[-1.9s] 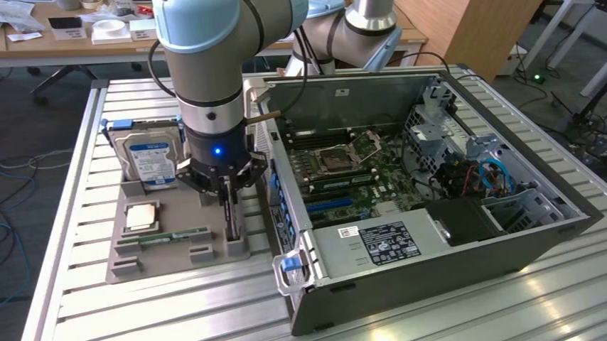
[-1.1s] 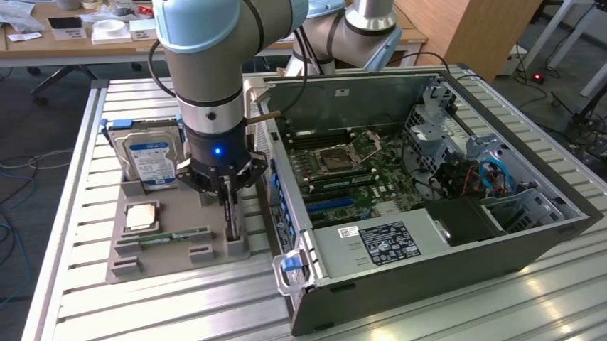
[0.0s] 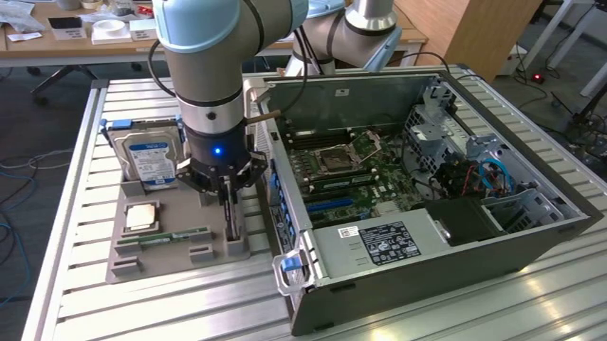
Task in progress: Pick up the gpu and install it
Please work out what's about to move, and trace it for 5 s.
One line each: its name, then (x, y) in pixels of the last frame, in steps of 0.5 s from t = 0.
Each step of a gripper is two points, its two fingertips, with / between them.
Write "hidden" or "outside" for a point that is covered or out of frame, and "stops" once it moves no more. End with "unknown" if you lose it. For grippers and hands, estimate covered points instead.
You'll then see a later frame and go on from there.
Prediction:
graphics card: (229, 196) (228, 194) (228, 191) (228, 189) (228, 187) (227, 181) (226, 176) (225, 171) (225, 167) (224, 163) (223, 157)
gripper: (233, 200)/(223, 201) (233, 198)/(223, 200) (233, 196)/(222, 197) (232, 192)/(222, 193) (232, 188)/(222, 189) (232, 183)/(221, 184) (231, 178)/(220, 179) (231, 173)/(220, 174) (230, 168)/(219, 169) (230, 163)/(218, 165) (229, 158)/(218, 159)

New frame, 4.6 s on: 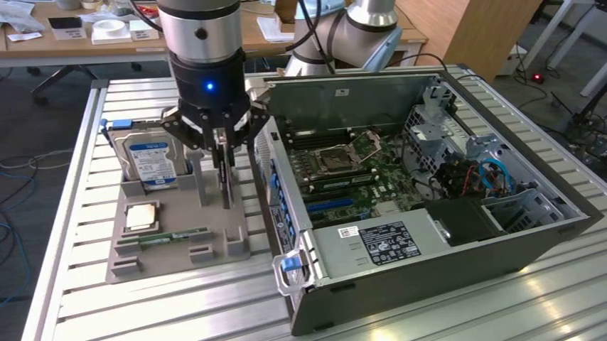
graphics card: (224, 162) (223, 156) (223, 149) (222, 141) (221, 134) (220, 128) (220, 123) (219, 122) stops
gripper: (230, 162)/(218, 163) (229, 157)/(218, 158) (229, 150)/(217, 151) (228, 142)/(216, 143) (227, 134)/(215, 135) (227, 126)/(214, 127) (226, 121)/(213, 122) stops

